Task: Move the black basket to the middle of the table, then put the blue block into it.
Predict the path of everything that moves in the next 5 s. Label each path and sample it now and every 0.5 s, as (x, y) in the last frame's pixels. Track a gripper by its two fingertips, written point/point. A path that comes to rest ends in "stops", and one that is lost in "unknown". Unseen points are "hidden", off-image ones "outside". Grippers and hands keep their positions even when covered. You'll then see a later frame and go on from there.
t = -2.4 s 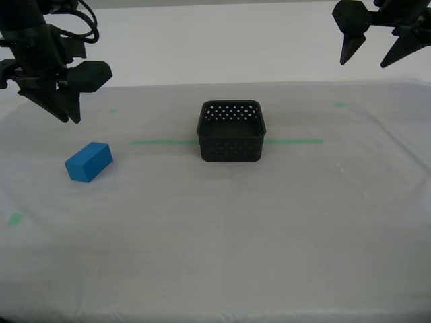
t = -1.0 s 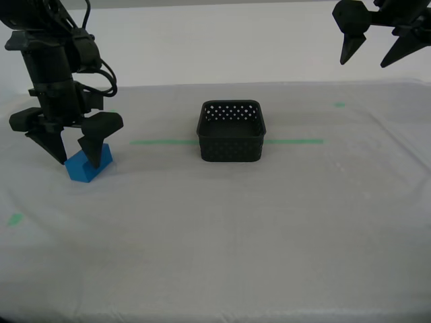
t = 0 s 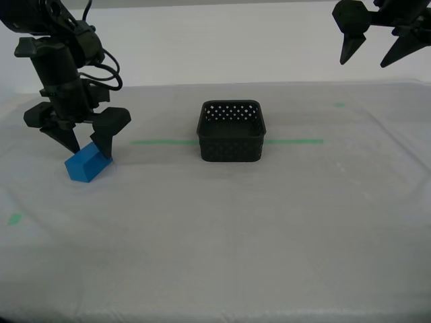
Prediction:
blue block: (89, 161) (89, 161) (89, 161) (90, 162) (91, 162) (92, 162) (89, 144) (85, 122) (96, 92) (131, 46) (174, 47)
left gripper: (78, 154)/(108, 159) (77, 160)/(108, 165) (77, 160)/(108, 166) (81, 160)/(106, 165) (83, 159)/(104, 165) (84, 159)/(104, 165) (79, 141)/(101, 147) (73, 120)/(99, 124) (83, 90)/(110, 92) (117, 45)/(145, 45) (162, 46)/(187, 47)

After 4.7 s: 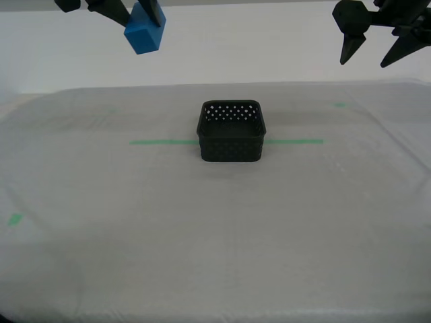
blue block: (145, 28) (194, 60) (216, 79) (223, 92) (230, 106) (230, 105) (228, 106) (232, 129) stops
left gripper: (131, 28)/(160, 26) (182, 59)/(206, 61) (205, 78)/(228, 80) (212, 92)/(234, 94) (220, 106)/(241, 107) (219, 106)/(240, 107) (218, 107)/(239, 108) (217, 108)/(242, 109) (214, 109)/(244, 110) (216, 98)/(245, 98) (210, 86)/(239, 86)

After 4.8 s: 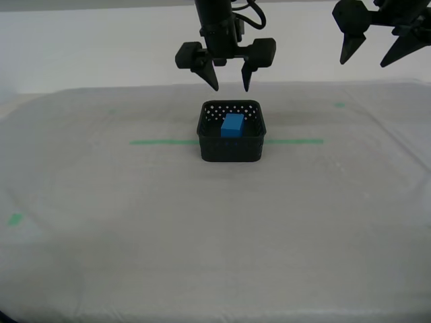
left gripper: (218, 91)/(246, 92) (198, 78)/(227, 78) (179, 65)/(207, 65) (149, 48)/(178, 48) (121, 42)/(150, 42) (101, 46)/(132, 45) (84, 47)/(117, 45) (79, 55)/(113, 53) (75, 62)/(109, 59) stops

